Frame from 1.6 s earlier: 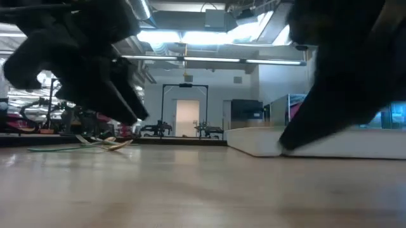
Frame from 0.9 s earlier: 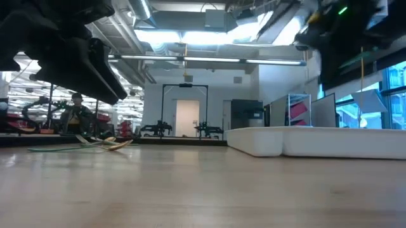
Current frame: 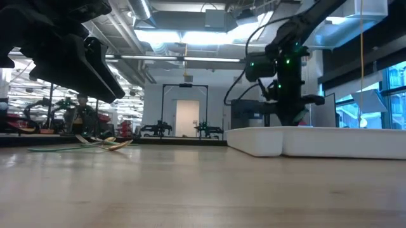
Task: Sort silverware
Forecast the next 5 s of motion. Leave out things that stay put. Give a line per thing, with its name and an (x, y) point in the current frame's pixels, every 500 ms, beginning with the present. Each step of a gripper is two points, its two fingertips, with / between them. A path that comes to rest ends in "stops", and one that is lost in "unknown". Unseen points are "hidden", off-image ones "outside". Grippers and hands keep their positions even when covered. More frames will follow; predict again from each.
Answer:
green-handled gold spoon: hidden hidden hidden hidden hidden (68, 130) (133, 106) (146, 119) (149, 120) (206, 139) (261, 100)
left gripper: (112, 101)/(123, 96) (91, 89)/(109, 85) (70, 77)/(95, 73) outside outside outside (98, 138)/(108, 132) (112, 145)/(118, 139) (115, 144)/(121, 138) (110, 150)/(119, 148) (113, 131)/(121, 128)
right gripper: (292, 136)/(287, 134) (272, 111)/(265, 107) (251, 85)/(244, 80) (263, 75)/(254, 60) (235, 49)/(229, 40) (220, 43)/(215, 37) (228, 82)/(221, 75) (233, 139)/(227, 131) (229, 136)/(222, 127) (278, 144)/(271, 134) (298, 99)/(292, 93)

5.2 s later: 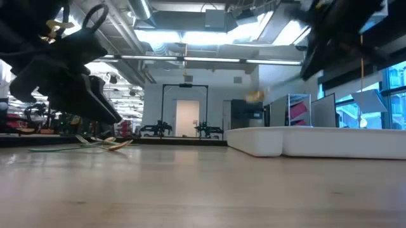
green-handled gold spoon: (282, 84) (270, 113) hidden hidden hidden hidden hidden hidden hidden hidden hidden
green-handled gold fork: (82, 148) (82, 148) (82, 148) (82, 148) (82, 148) (82, 148) (83, 148) (94, 131) (140, 51) (164, 30) (176, 32)
left gripper: (114, 124)/(121, 120) (121, 115)/(124, 111) (121, 108)/(124, 104) (129, 103)/(132, 98) (126, 102)/(130, 98) (89, 125)/(96, 122) (91, 148)/(95, 145) (104, 133)/(108, 130) (151, 40)/(154, 35) (165, 18)/(170, 14) (173, 16)/(178, 13)
right gripper: (306, 80)/(301, 76) (284, 107)/(279, 104) (284, 131)/(280, 130) (272, 96)/(266, 87) (261, 74)/(253, 59) (252, 98)/(243, 83) outside (292, 30)/(286, 21) (219, 85)/(202, 75) (164, 79)/(144, 67) (180, 67)/(165, 58)

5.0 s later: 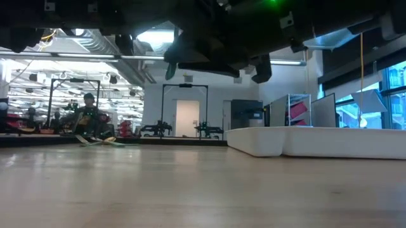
green-handled gold fork: (176, 32) (184, 28) (246, 55) hidden hidden hidden hidden hidden hidden hidden hidden
green-handled gold knife: (114, 143) (114, 143) (114, 143) (114, 143) (114, 143) (114, 143) (114, 143) (114, 143) (114, 143) (125, 145) (162, 151)
green-handled gold fork: (98, 142) (98, 142) (98, 142) (98, 142) (98, 142) (98, 142) (98, 142) (98, 142) (98, 142) (105, 142) (116, 143)
left gripper: (173, 16)/(178, 13) (175, 18)/(179, 10) (169, 49)/(170, 35) (168, 63)/(171, 51) (168, 77)/(172, 68) (168, 85)/(172, 76) (148, 106)/(158, 98) (115, 115)/(128, 115) (112, 136)/(125, 132) (127, 142)/(133, 141) (150, 127)/(155, 123)
right gripper: (180, 67)/(165, 58) (188, 66)/(178, 57) (260, 77)/(255, 73) (266, 102)/(260, 98) (272, 126)/(266, 124) (270, 132)/(263, 130) (261, 102)/(255, 99) (265, 97)/(261, 95) (258, 93)/(254, 91) (261, 80)/(256, 76) (244, 67)/(239, 62)

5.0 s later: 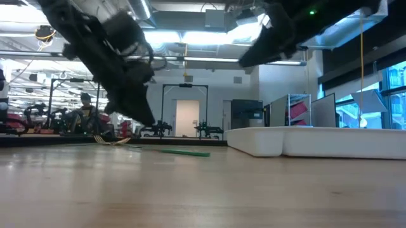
green-handled gold knife: (162, 151) (162, 151) (162, 151) (157, 152) (136, 154) (125, 155) (128, 155) (130, 154) (132, 153) (135, 154) (139, 155)
left gripper: (150, 127)/(155, 123) (114, 109)/(118, 105) (103, 114)/(107, 112) (109, 113)/(112, 110) (107, 111)/(112, 107) (85, 151)/(95, 147) (88, 156)/(95, 153) (87, 156)/(95, 152) (86, 151)/(95, 147) (92, 128)/(99, 124) (90, 144)/(99, 137)
right gripper: (244, 67)/(239, 62) (164, 90)/(160, 86) (154, 140)/(150, 137) (152, 153)/(148, 149) (139, 156)/(134, 149) (131, 155)/(127, 149) (131, 126)/(127, 122) (142, 139)/(138, 134) (152, 158)/(148, 153) (150, 157)/(146, 152) (154, 156)/(149, 151)

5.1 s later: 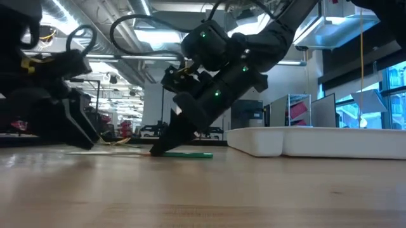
green-handled gold knife: (140, 155) (138, 155) (138, 155) (139, 156) (142, 156) (143, 156) (147, 156) (148, 157) (143, 157) (136, 157) (126, 158)
left gripper: (89, 149)/(98, 141) (91, 156)/(99, 150) (94, 156)/(99, 152) (98, 149)/(104, 145) (110, 117)/(116, 113) (109, 132)/(118, 125) (108, 157)/(118, 151) (108, 157)/(114, 154) (101, 147)/(107, 144) (104, 131)/(112, 124) (109, 150)/(124, 142)
right gripper: (155, 156)/(150, 151) (154, 146)/(150, 142) (157, 136)/(154, 133) (160, 151)/(157, 147) (159, 156)/(154, 152) (158, 155)/(155, 150) (175, 145)/(171, 139) (193, 145)/(188, 139) (196, 159)/(191, 153) (190, 157)/(185, 152) (170, 136)/(165, 130)

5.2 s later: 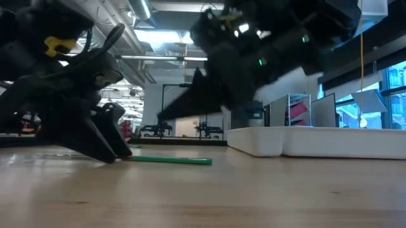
green-handled gold knife: (124, 158) (123, 158) (115, 160) (120, 160) (133, 158) (131, 157) (134, 158) (131, 159) (117, 160) (105, 160) (108, 159)
left gripper: (111, 163)/(130, 156) (131, 161)/(140, 156) (127, 159)/(134, 155) (132, 152)/(140, 148) (144, 140)/(152, 136) (133, 153)/(146, 147) (134, 160)/(145, 154) (136, 159)/(143, 155) (137, 144)/(143, 140) (135, 134)/(141, 130) (120, 152)/(131, 150)
right gripper: (161, 121)/(157, 116) (145, 55)/(141, 46) (153, 102)/(148, 95) (156, 144)/(151, 138) (154, 162)/(150, 155) (156, 158)/(151, 151) (159, 157)/(154, 151) (180, 158)/(174, 151) (175, 158)/(170, 152) (164, 152)/(158, 146) (156, 132)/(148, 125)

